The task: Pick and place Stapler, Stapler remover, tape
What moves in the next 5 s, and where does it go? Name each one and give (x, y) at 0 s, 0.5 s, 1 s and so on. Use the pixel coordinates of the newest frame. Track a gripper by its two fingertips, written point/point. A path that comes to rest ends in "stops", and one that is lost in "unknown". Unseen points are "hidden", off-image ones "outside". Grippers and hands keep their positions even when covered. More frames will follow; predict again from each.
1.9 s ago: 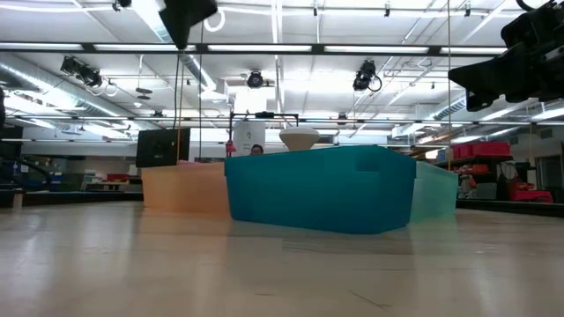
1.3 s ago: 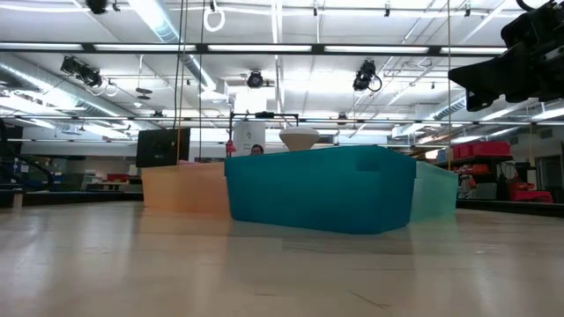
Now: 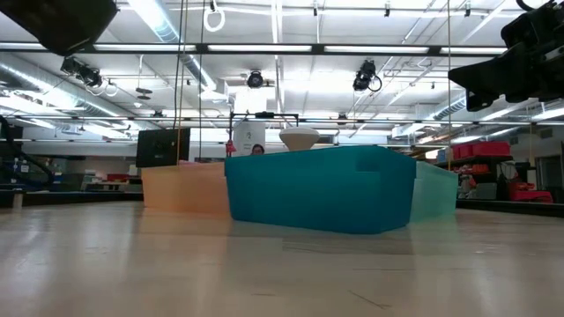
dark gray stapler: hidden hidden hidden hidden hidden (78, 169) (135, 153) (230, 125) (305, 104) (299, 108) (300, 106)
robot's left gripper: outside outside outside outside outside (29, 183)/(38, 179) (197, 134)/(213, 118) (305, 92)/(316, 78) (314, 103)/(319, 97) (308, 107)/(314, 101) (302, 111)/(315, 97)

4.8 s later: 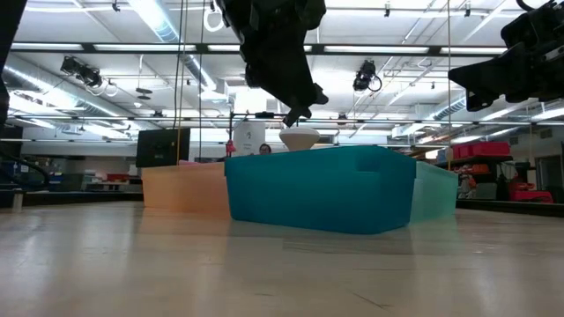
robot's left gripper: (304, 111)/(313, 100) (295, 112)/(307, 96) (254, 94)/(257, 81) (240, 110)/(233, 108) (230, 116)/(225, 114) (224, 116)/(219, 111) (230, 115)/(228, 111) (226, 114)/(225, 113) (224, 85)/(224, 85) (187, 104)/(187, 104) (151, 148)/(151, 148)

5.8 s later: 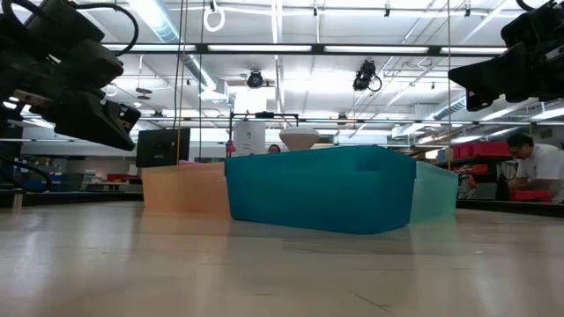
robot's left gripper: (131, 143)/(131, 143) (128, 128)/(128, 128) (115, 127)/(115, 127) (112, 114)/(112, 114) (116, 108)/(116, 108) (130, 76)/(130, 76) (142, 56)/(142, 56) (146, 71)/(146, 71) (146, 89)/(146, 89) (143, 103)/(143, 103) (142, 92)/(142, 92)

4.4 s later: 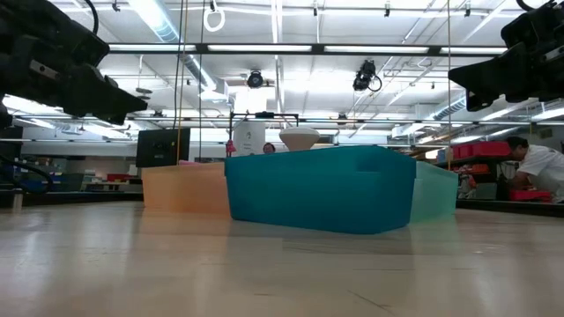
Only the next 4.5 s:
robot's left gripper: (143, 103)/(143, 103) (143, 99)/(143, 99) (140, 76)/(140, 76) (140, 75)/(139, 74) (141, 69)/(139, 68) stops

